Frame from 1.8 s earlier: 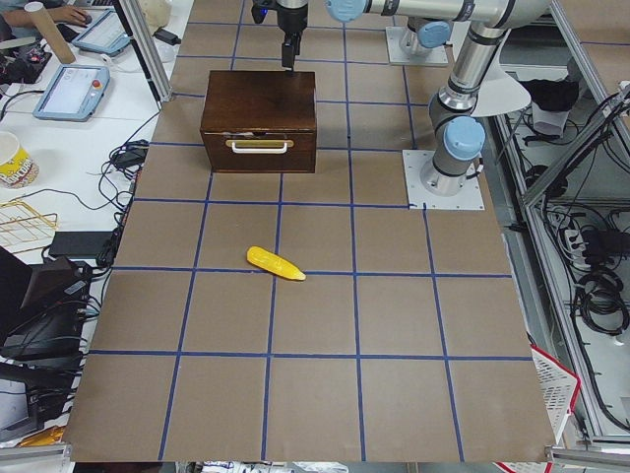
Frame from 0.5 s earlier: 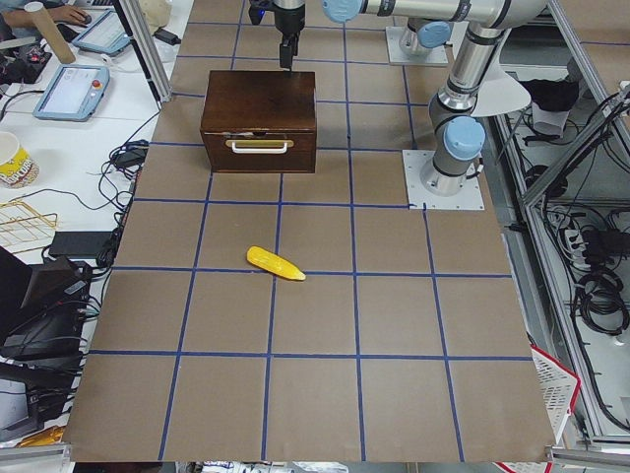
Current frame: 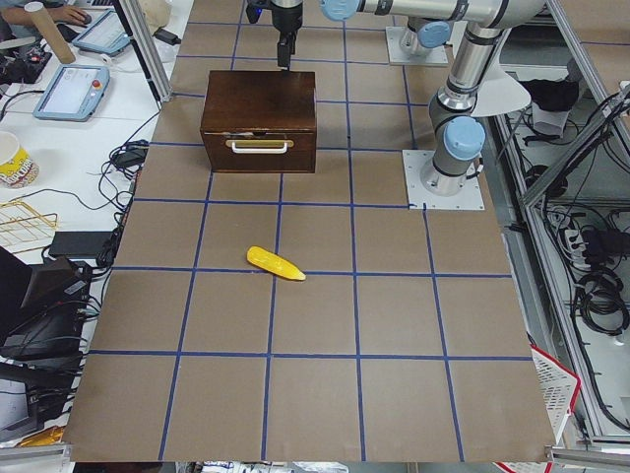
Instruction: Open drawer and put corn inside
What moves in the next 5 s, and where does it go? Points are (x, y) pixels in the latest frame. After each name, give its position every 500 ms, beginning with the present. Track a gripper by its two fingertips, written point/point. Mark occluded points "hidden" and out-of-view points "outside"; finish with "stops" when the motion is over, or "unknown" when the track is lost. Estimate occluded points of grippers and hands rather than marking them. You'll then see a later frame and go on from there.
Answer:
robot's left gripper: (286, 76)/(291, 56) (282, 77)/(287, 57) (273, 107)/(277, 84) (268, 142)/(272, 116) (265, 160)/(269, 133) (265, 170)/(270, 143) (264, 170)/(268, 143) (263, 172)/(265, 145) (262, 174)/(263, 147) stops

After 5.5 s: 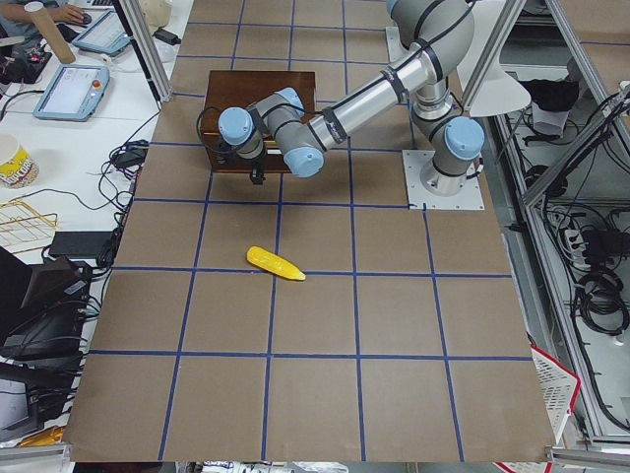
wooden drawer with white handle: (259, 145) (259, 146) (259, 147) (259, 149) (259, 152) (259, 155) (259, 158) stops
robot's left gripper: (263, 179)/(264, 152) (260, 180)/(262, 153) (260, 182)/(262, 155) (261, 186)/(263, 160) (262, 192)/(263, 165) (262, 197)/(263, 170) (262, 202)/(263, 175) (263, 208)/(264, 181) (262, 209)/(262, 182) (257, 219)/(260, 192) (250, 246)/(262, 220)

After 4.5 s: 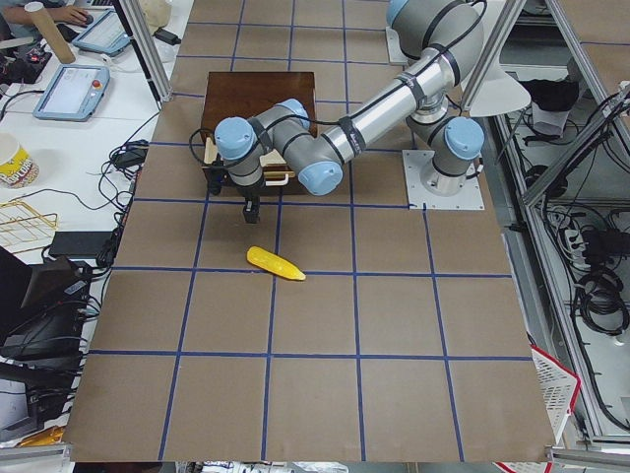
yellow corn cob: (275, 263) (275, 263) (275, 263) (275, 265) (272, 264) (270, 263) (268, 262) (262, 219) (259, 170) (259, 147) (262, 152)
robot's left gripper: (256, 220)/(260, 192) (250, 247)/(262, 221) (255, 268)/(269, 243) (266, 277)/(279, 252) (269, 278)/(278, 258) (271, 274)/(276, 263) (265, 269)/(270, 257) (261, 236)/(264, 227) (258, 171)/(259, 164) (260, 147)/(260, 139) (264, 151)/(263, 144)

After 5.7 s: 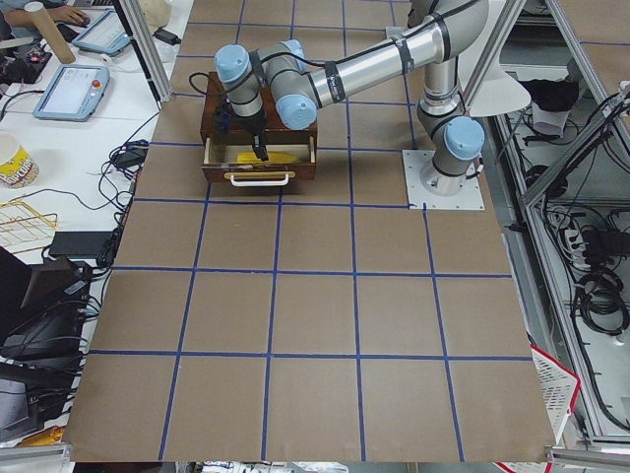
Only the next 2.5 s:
robot's left gripper: (266, 159)/(265, 146) (265, 160)/(263, 137) (265, 144)/(264, 121) (277, 96)/(278, 75) (288, 74)/(291, 55) (291, 71)/(294, 51)

